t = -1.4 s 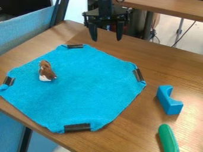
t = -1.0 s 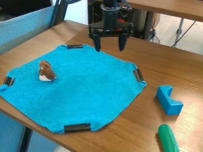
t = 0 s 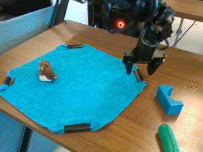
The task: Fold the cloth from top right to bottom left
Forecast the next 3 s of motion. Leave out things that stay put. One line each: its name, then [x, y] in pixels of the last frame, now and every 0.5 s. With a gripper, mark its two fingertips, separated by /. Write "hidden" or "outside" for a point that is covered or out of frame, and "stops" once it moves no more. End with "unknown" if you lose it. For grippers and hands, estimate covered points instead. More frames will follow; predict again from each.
blue cloth with black taped corners: [74, 87] [74, 87] [71, 86] [61, 84] [52, 83] [45, 82] [41, 83]
black robot gripper: [128, 75]/[150, 75] [130, 76]/[139, 78] [128, 60]/[132, 61] [90, 51]/[95, 52] [53, 42]/[58, 42] [26, 45]/[36, 45] [6, 57]/[24, 56]

